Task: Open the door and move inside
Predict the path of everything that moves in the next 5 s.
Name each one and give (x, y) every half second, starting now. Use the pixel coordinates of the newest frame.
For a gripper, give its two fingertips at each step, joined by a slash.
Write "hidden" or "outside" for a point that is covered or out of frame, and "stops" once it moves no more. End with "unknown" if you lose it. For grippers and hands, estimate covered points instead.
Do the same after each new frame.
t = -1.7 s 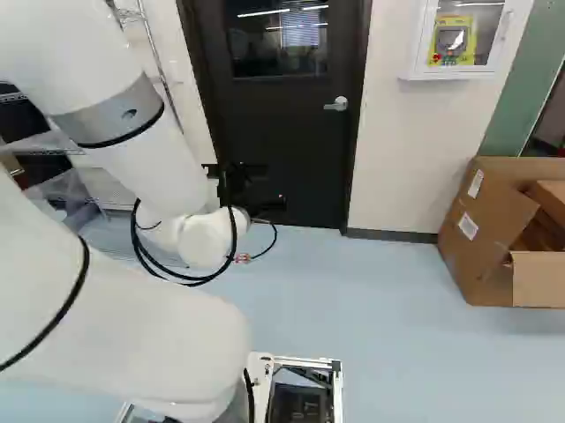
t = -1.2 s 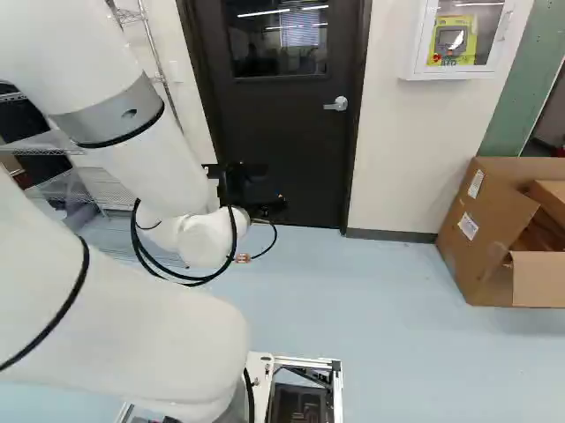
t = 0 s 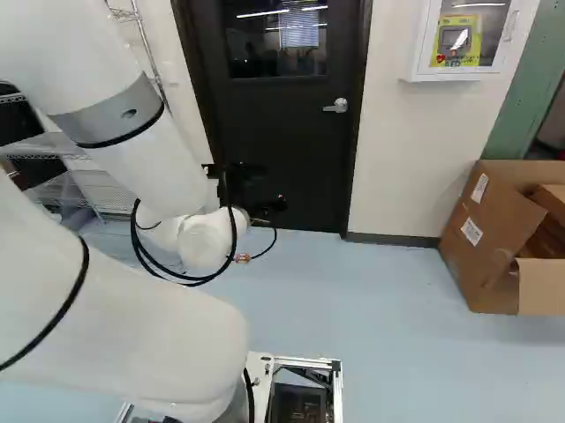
dark door with window and silver handle: (281, 108) (266, 111) (251, 115) (237, 118) (221, 122) (205, 126) (195, 130) (192, 132) (189, 135) stops

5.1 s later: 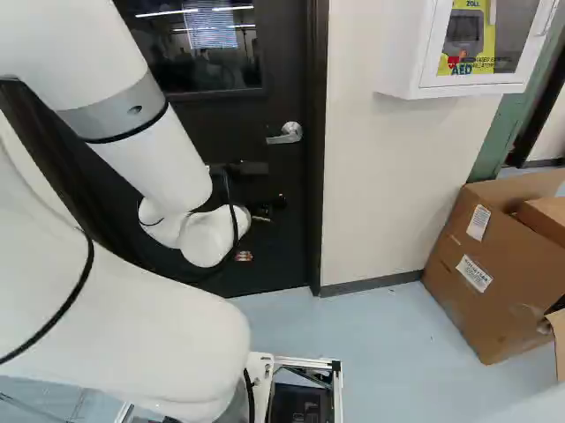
black robot gripper: (255, 191)/(280, 194) (254, 185)/(279, 187) (254, 174)/(279, 177) (254, 161)/(279, 164) (254, 148)/(279, 151) (254, 134)/(278, 136) (252, 123)/(275, 123) (250, 115)/(273, 115) (251, 114)/(274, 113) (252, 113)/(275, 112) (254, 118)/(276, 117)

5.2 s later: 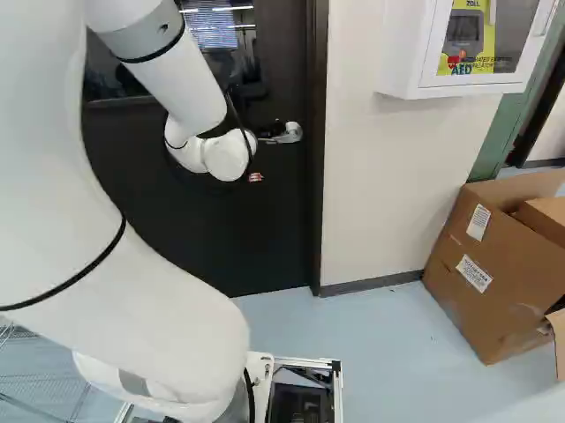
black robot gripper: (254, 121)/(277, 121) (257, 130)/(280, 130) (259, 138)/(281, 140) (259, 147)/(281, 150) (258, 158)/(279, 162) (259, 162)/(280, 165) (261, 160)/(282, 163) (264, 158)/(284, 161) (267, 153)/(287, 156) (270, 149)/(288, 151) (271, 145)/(289, 146)

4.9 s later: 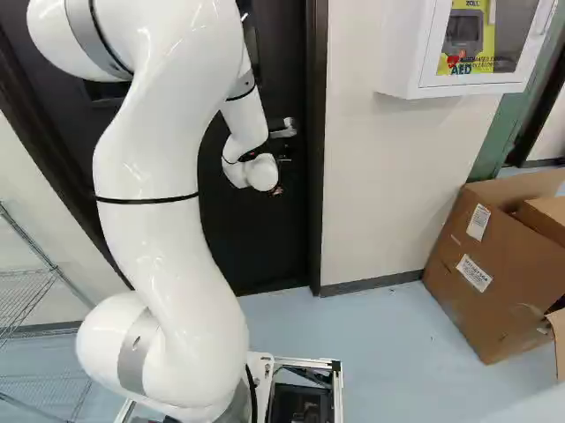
dark door with window and silver handle: (186, 132) (184, 131) (182, 129) (181, 129) (181, 129) (181, 129) (181, 129) (179, 127) (176, 125) stops
black robot gripper: (271, 145)/(289, 147) (272, 142)/(289, 143) (273, 139)/(289, 140) (268, 138)/(283, 139) (259, 140)/(274, 141) (249, 142)/(265, 142) (246, 139)/(261, 140) (245, 137)/(260, 137) (244, 135)/(258, 136) (241, 137)/(255, 138) (238, 139)/(254, 140)

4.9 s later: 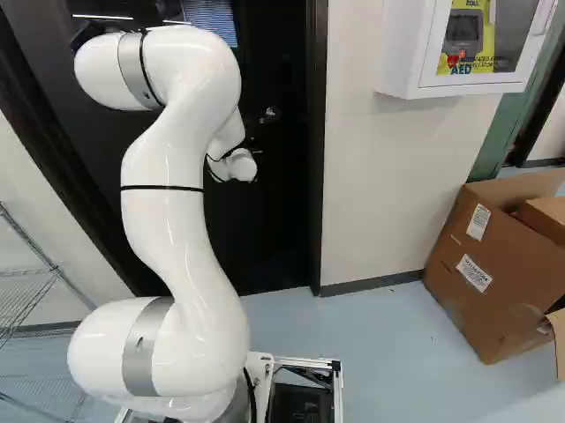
black robot gripper: (238, 138)/(253, 139) (237, 142)/(254, 144) (238, 145)/(257, 147) (243, 149)/(263, 152) (250, 154)/(270, 158) (255, 162)/(277, 166) (257, 170)/(280, 174) (256, 175)/(280, 179) stops

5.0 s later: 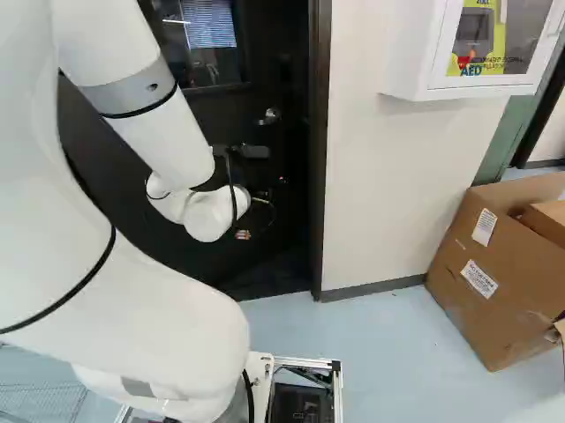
dark door with window and silver handle: (173, 127) (171, 131) (161, 136) (151, 141) (141, 146) (143, 149) stops
black robot gripper: (256, 175)/(280, 179) (256, 175)/(280, 179) (256, 175)/(280, 179) (256, 175)/(280, 179) (256, 175)/(280, 179) (256, 175)/(280, 179) (256, 175)/(280, 179) (256, 175)/(280, 178) (253, 173)/(276, 177) (248, 170)/(270, 174) (242, 167)/(265, 172)

